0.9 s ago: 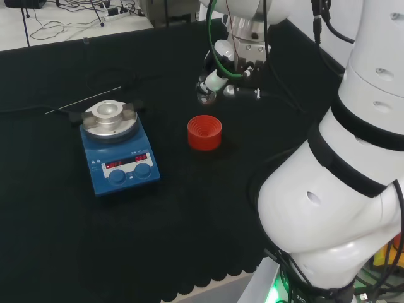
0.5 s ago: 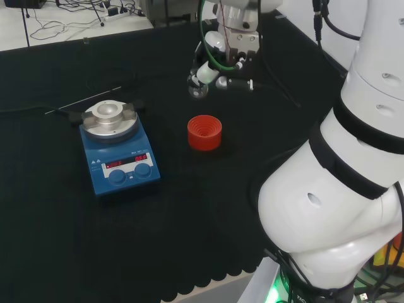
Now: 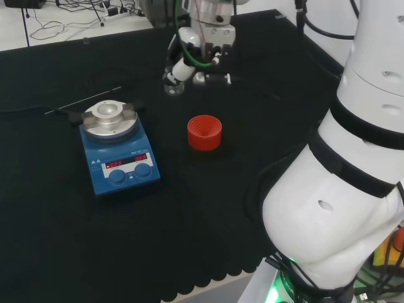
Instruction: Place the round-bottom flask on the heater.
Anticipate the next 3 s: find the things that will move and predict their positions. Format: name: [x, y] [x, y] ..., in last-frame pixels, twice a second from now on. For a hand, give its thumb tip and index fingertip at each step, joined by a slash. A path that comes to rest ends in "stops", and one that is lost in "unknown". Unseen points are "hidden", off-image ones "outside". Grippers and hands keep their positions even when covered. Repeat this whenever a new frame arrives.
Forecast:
clear glass round-bottom flask: [174, 86] [138, 78] [112, 89] [107, 99] [108, 104] stops
five-fingered robot hand: [171, 79]/[169, 73] [135, 71]/[133, 65] [109, 81]/[105, 75] [104, 89]/[100, 83] [104, 94]/[99, 88] [103, 98]/[100, 91] [100, 93]/[97, 90]

